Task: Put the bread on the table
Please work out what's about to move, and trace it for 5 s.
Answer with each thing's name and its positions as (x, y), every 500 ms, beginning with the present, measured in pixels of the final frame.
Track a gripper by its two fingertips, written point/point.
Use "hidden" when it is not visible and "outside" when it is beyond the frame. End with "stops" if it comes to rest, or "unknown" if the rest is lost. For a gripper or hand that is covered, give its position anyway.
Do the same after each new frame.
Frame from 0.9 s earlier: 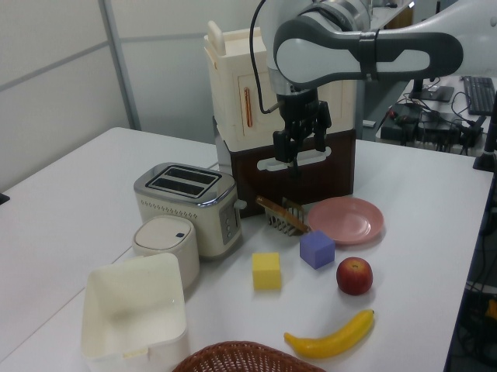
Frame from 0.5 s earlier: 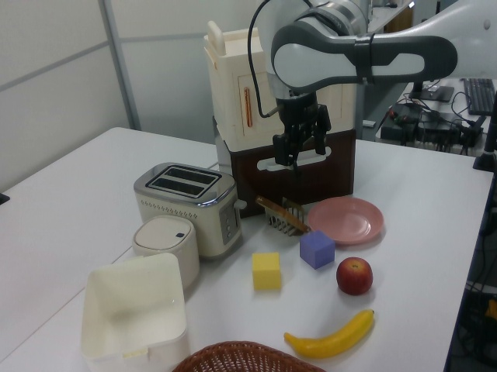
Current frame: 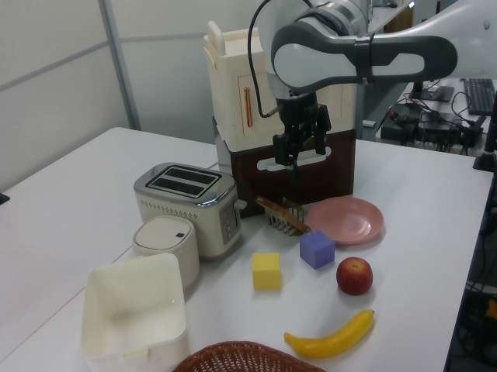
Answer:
gripper: (321, 155)/(296, 177) (325, 158)/(300, 180) (323, 158)/(298, 180) (324, 156)/(299, 177) (320, 171)/(296, 191) (288, 216)/(261, 237) (276, 267)/(244, 294) (279, 321)/(248, 355) (280, 353)/outside outside outside

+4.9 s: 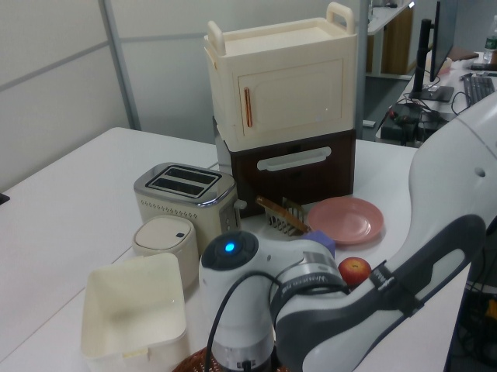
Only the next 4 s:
golden bread pastry: hidden hidden hidden hidden (247, 363) (251, 304) (254, 284) (240, 292) (228, 303)
gripper: outside outside outside outside (242, 366)/(237, 370) (245, 297)/(239, 302) (249, 270)/(243, 274) (263, 253)/(233, 270) (273, 237)/(239, 257)

